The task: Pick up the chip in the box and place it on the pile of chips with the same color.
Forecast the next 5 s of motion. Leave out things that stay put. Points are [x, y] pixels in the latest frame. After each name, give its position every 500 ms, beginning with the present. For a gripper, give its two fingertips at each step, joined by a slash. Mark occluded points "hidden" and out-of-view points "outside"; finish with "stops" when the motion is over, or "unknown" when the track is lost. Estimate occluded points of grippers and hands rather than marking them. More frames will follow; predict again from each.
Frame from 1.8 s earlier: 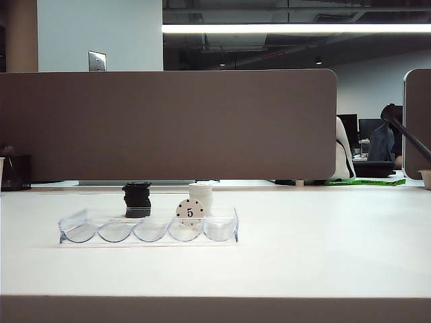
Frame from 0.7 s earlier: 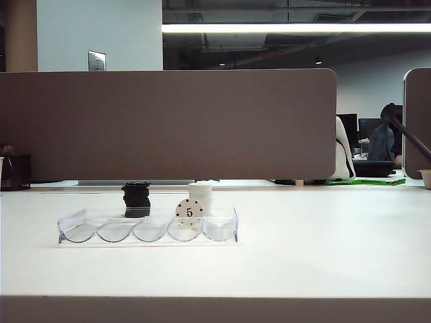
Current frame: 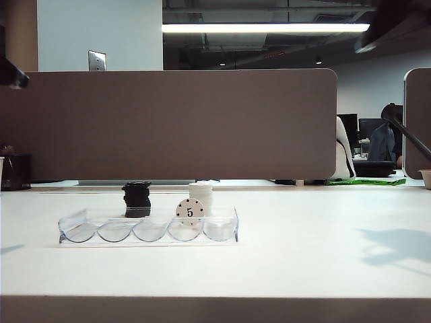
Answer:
robot's left gripper: [22, 80]/[22, 80] [35, 98]/[35, 98] [35, 98]/[35, 98] [35, 106]/[35, 106] [34, 107]/[36, 107] [33, 109]/[36, 109] [31, 114]/[35, 114] stops
robot's right gripper: [364, 41]/[366, 42] [290, 93]/[291, 93] [229, 109]/[230, 110] [219, 128]/[219, 128] [200, 156]/[206, 155] [186, 179]/[192, 177] [183, 186]/[189, 183] [183, 190]/[190, 187] [184, 198]/[191, 193] [185, 205]/[192, 201] [186, 205]/[191, 202]

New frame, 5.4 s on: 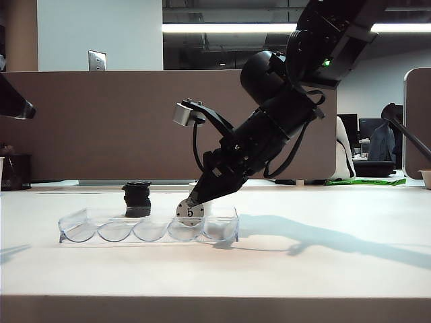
white poker chip marked 5: [190, 212] [190, 212] [190, 211] [186, 162] [193, 131] [218, 148] [211, 155] [211, 159] [207, 165] [205, 170] [205, 172]
robot's right gripper: [186, 204]/[190, 201] [187, 203]/[189, 202] [188, 203]/[189, 202] [184, 168]/[184, 168] [207, 105]/[208, 106] [222, 143]/[223, 145] [217, 150]/[217, 152] [218, 155]/[218, 156] [205, 158]/[206, 160] [211, 165]/[212, 167] [208, 165]/[209, 167]

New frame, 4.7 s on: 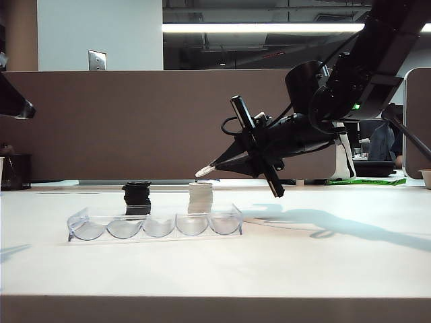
white poker chip marked 5: [205, 170] [204, 174] [204, 176] [199, 177] [197, 178] [197, 178] [188, 182] stops
robot's left gripper: [31, 113]/[34, 114] [31, 113]/[34, 114] [31, 113]/[34, 114] [31, 113]/[34, 114] [31, 113]/[34, 114] [31, 114]/[34, 114] [31, 114]/[34, 114] [29, 114]/[32, 114] [19, 87]/[19, 87] outside outside
robot's right gripper: [210, 166]/[211, 167] [208, 166]/[208, 167] [209, 172]/[210, 173] [206, 172]/[207, 174] [202, 173]/[203, 174] [201, 171]/[204, 177] [211, 165]/[214, 171] [222, 150]/[223, 151] [295, 121]/[296, 121] [366, 69]/[368, 68] [422, 62]/[423, 62]

